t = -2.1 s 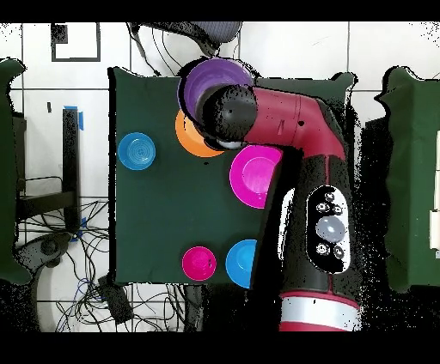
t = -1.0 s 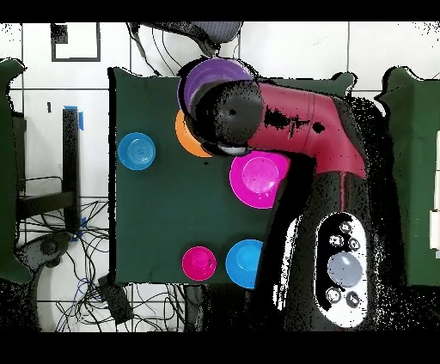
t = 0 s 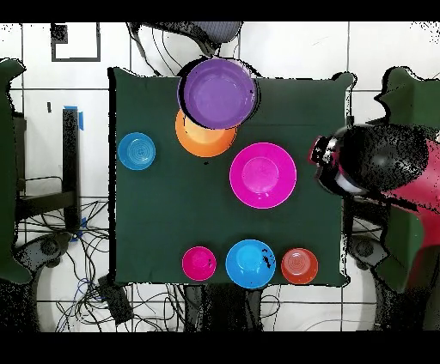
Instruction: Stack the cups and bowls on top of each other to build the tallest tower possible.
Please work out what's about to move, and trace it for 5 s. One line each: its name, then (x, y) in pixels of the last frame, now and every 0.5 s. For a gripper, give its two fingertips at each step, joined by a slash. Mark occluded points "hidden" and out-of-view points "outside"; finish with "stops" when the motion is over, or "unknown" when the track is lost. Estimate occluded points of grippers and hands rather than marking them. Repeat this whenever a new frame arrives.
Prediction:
gripper: (330, 155)/(348, 162) (334, 158)/(351, 164) (320, 156)/(336, 161) (311, 155)/(327, 160) (309, 153)/(324, 158) (303, 153)/(319, 156) (298, 149)/(313, 152) (302, 150)/(318, 153) (297, 154)/(312, 156) (286, 155)/(301, 157) (273, 167)/(286, 163)

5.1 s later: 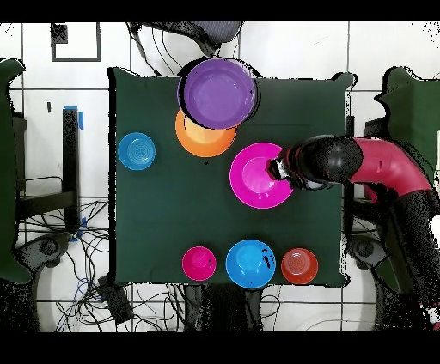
gripper: (271, 170)/(284, 165) (256, 184)/(264, 173) (259, 197)/(265, 185) (267, 204)/(274, 192) (263, 206)/(269, 194) (260, 208)/(266, 197) (259, 215)/(265, 203) (254, 225)/(259, 214) (253, 233)/(258, 221) (255, 238)/(259, 226) (253, 239)/(257, 227)

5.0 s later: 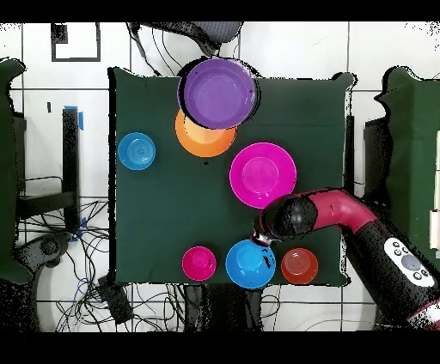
large blue bowl: (250, 264) (250, 264) (250, 266) (250, 266) (234, 266) (245, 270) (247, 269) (258, 261) (268, 243) (264, 224) (257, 204)
small pink cup: (199, 263) (199, 263) (199, 263) (199, 263) (185, 260) stops
gripper: (253, 239)/(257, 227) (245, 250)/(248, 239) (239, 257)/(243, 245) (239, 257)/(243, 245) (242, 250)/(242, 250) (244, 250)/(244, 250) (246, 250)/(246, 250) (264, 237)/(264, 237) (276, 222)/(276, 222) (275, 204)/(275, 204) (272, 184)/(272, 184)

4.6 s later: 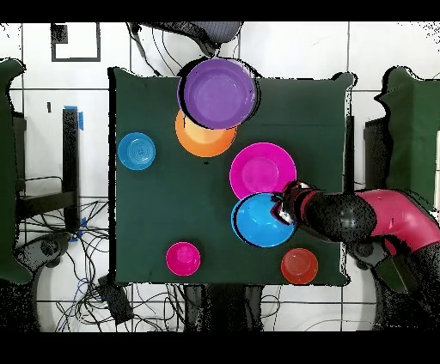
large blue bowl: (263, 220) (256, 201) (248, 185) (250, 176) (256, 170) (258, 162) (257, 154) (258, 134) (270, 119) (278, 99) (266, 79)
gripper: (274, 196)/(274, 196) (271, 179)/(271, 179) (265, 163)/(265, 163) (271, 154)/(271, 154) (278, 149)/(278, 149) (281, 142)/(281, 142) (278, 134)/(278, 134) (282, 111)/(282, 111) (299, 98)/(299, 98) (308, 76)/(308, 76) (294, 58)/(294, 58)

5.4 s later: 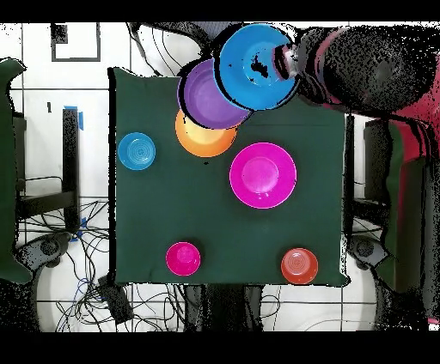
large blue bowl: (257, 67) (256, 58) (255, 56) (246, 65) (240, 63) (235, 61) (234, 63) (232, 70) (227, 87) (232, 93) (232, 93)
gripper: (289, 49)/(289, 49) (287, 37)/(287, 37) (288, 37)/(288, 37) (276, 48)/(276, 48) (267, 50)/(267, 50) (261, 47)/(261, 47) (263, 46)/(263, 46) (262, 54)/(262, 54) (254, 72)/(254, 72) (257, 82)/(257, 82) (259, 85)/(259, 85)

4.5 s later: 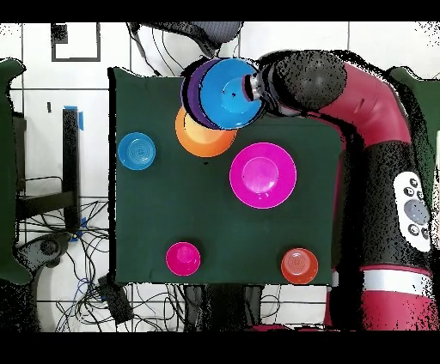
large blue bowl: (232, 93) (232, 93) (232, 93) (231, 93) (229, 93) (229, 94) (229, 94) (230, 90) (231, 84) (231, 80) (229, 79)
gripper: (258, 84)/(258, 84) (259, 85)/(259, 85) (259, 84)/(259, 84) (257, 84)/(257, 84) (255, 84)/(255, 84) (255, 85)/(255, 85) (255, 84)/(255, 84) (257, 80)/(257, 80) (259, 73)/(259, 73) (259, 67)/(259, 67) (257, 68)/(257, 68)

